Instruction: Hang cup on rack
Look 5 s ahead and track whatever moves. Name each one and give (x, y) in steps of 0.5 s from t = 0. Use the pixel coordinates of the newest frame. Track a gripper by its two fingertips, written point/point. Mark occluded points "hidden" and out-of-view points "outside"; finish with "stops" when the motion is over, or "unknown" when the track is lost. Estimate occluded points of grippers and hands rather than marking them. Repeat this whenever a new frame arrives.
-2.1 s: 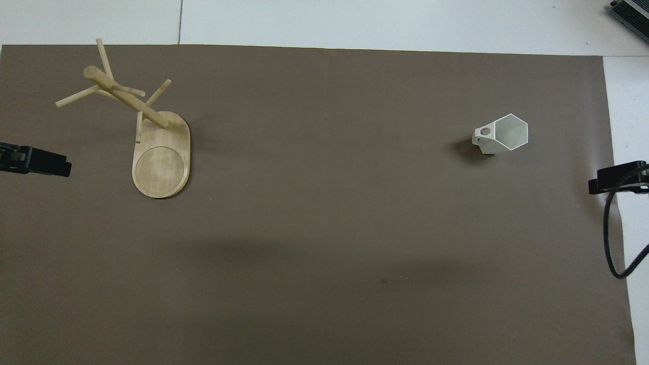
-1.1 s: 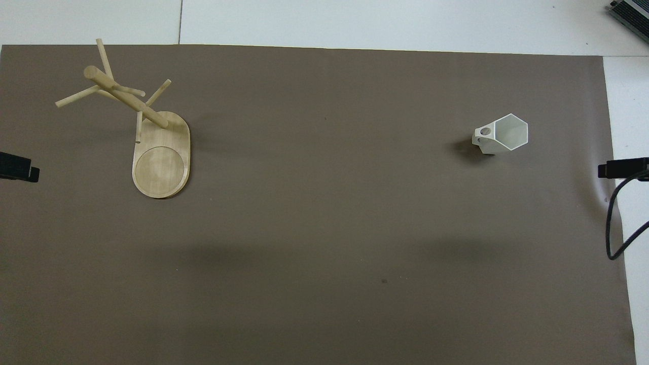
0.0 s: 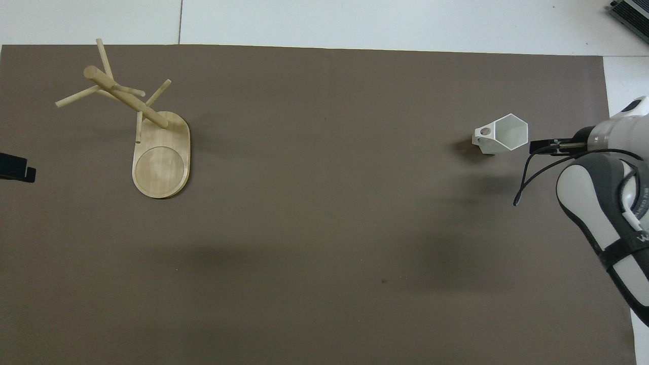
white hexagonal cup: (502, 135) (502, 133) (501, 133) (495, 130) (495, 130) (495, 130) (495, 130) (495, 130) (498, 128) (492, 134) (467, 136)
robot's right gripper: (565, 147)/(527, 146) (553, 144)/(516, 143) (557, 143)/(519, 142) (568, 136)/(529, 134) (565, 127)/(526, 126) (553, 122)/(516, 121) (546, 126)/(509, 125) (538, 126)/(509, 125) (524, 126)/(519, 125) (521, 127)/(519, 127) (481, 128)/(479, 128)

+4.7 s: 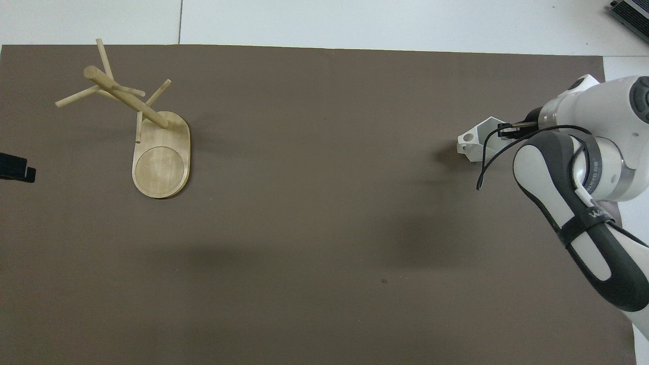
white hexagonal cup: (486, 140) (447, 130) (352, 101) (294, 126) (252, 147) (245, 156) (245, 156) (238, 161) (233, 165) stops
robot's left gripper: (27, 175)/outside (26, 175)/outside (26, 175)/outside (45, 167)/outside (101, 157)/(59, 126) (125, 155)/(89, 117) (160, 158)/(134, 115) (190, 170)/(171, 125) (198, 182)/(183, 134) (201, 188)/(189, 137) (210, 198)/(198, 147)
robot's right gripper: (508, 134)/(507, 134) (457, 114)/(456, 114) (384, 100)/(383, 99) (314, 132)/(312, 132) (280, 151)/(279, 151) (278, 155)/(276, 154) (278, 155)/(276, 155) (275, 157)/(273, 157) (265, 164)/(263, 164) stops

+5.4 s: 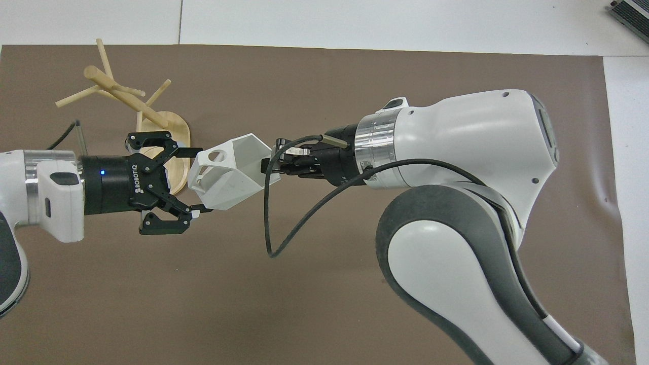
white hexagonal cup: (233, 171) (232, 171) (232, 171) (232, 171) (232, 171) (232, 171) (233, 173) (233, 173) (231, 171) (229, 168) (224, 161)
robot's left gripper: (211, 204)/(199, 153) (205, 200)/(192, 149) (187, 194)/(173, 144) (196, 210)/(182, 162) (219, 220)/(206, 171) (223, 217)/(210, 168) (232, 207)/(221, 169) (232, 206)/(221, 170) (231, 204)/(219, 168) (229, 203)/(217, 167) (223, 195)/(210, 160)
robot's right gripper: (266, 167)/(264, 166) (266, 166)/(264, 166) (266, 167)/(264, 167) (266, 167)/(264, 167) (266, 167)/(264, 167) (266, 167)/(264, 167) (267, 168)/(265, 167) (267, 168)/(265, 167) (291, 169)/(263, 165) (310, 165)/(267, 157) (406, 155)/(368, 138)

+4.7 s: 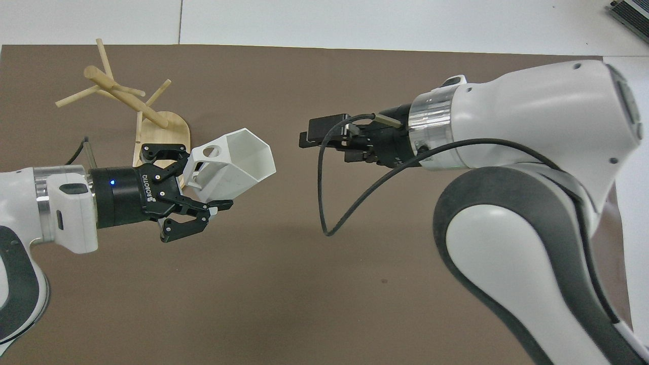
white hexagonal cup: (229, 166) (220, 157) (196, 140) (190, 133) (187, 123) (175, 105) (170, 97) (160, 96) (150, 96) (143, 97) (145, 100)
robot's left gripper: (228, 200)/(215, 164) (213, 185)/(197, 151) (199, 172)/(177, 148) (204, 163)/(178, 150) (205, 147)/(178, 137) (184, 126)/(155, 116) (183, 124)/(155, 117) (175, 120)/(147, 118) (173, 119)/(147, 121) (166, 116)/(141, 123) (169, 116)/(137, 126)
robot's right gripper: (342, 155)/(301, 142) (465, 160)/(424, 149) (564, 161)/(515, 154) (623, 161)/(573, 149) (627, 169)/(573, 159) (611, 180)/(558, 170) (606, 182)/(553, 174) (625, 166)/(568, 162) stops

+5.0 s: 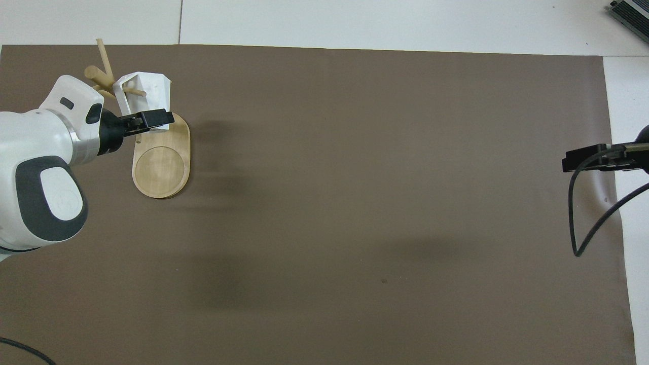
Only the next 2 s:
robot's left gripper: (169, 116)/(138, 126) (163, 121)/(126, 128) (118, 159)/(70, 159) (90, 172)/(34, 170) (88, 171)/(31, 169)

